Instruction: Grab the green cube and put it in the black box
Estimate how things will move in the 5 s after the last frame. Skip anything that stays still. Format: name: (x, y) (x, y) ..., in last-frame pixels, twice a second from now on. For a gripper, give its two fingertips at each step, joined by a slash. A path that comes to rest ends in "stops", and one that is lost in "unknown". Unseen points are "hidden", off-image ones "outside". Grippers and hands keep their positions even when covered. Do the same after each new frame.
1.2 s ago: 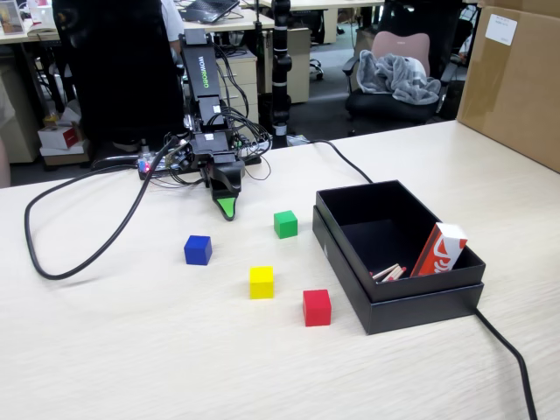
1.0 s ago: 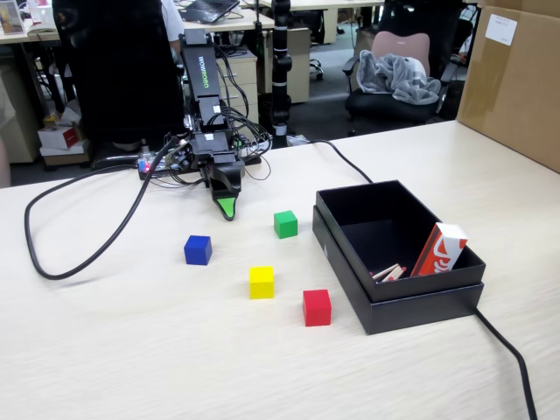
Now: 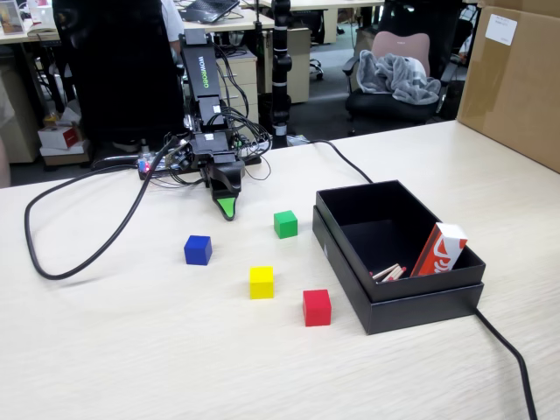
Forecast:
green cube: (285, 224) (285, 224) (285, 224) (285, 224) (285, 224) (285, 224) (285, 223) (314, 155) (351, 190) (363, 230) (363, 238)
black gripper with green pad: (230, 219)/(235, 196) (230, 218)/(237, 197) (231, 218)/(240, 199) (250, 220)/(259, 212) (269, 222)/(279, 225) (281, 229)/(290, 237) (282, 233)/(286, 240) (308, 169)/(318, 167) (346, 203)/(358, 201) (358, 234)/(379, 235) (355, 190)/(389, 173)

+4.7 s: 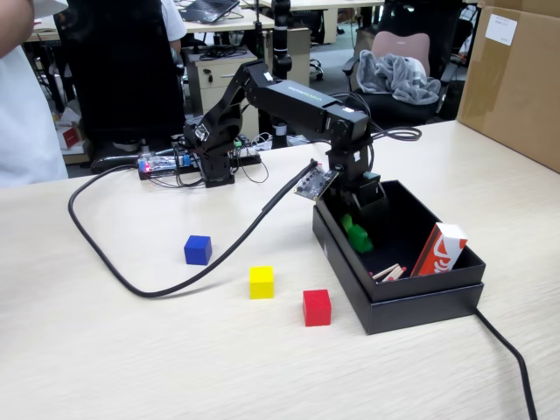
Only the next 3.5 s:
black gripper with green pad: (354, 238)/(382, 241) (356, 157)/(393, 128) (308, 176)/(332, 151) (261, 195)/(271, 174) (240, 210)/(245, 191) (238, 216)/(243, 194) stops

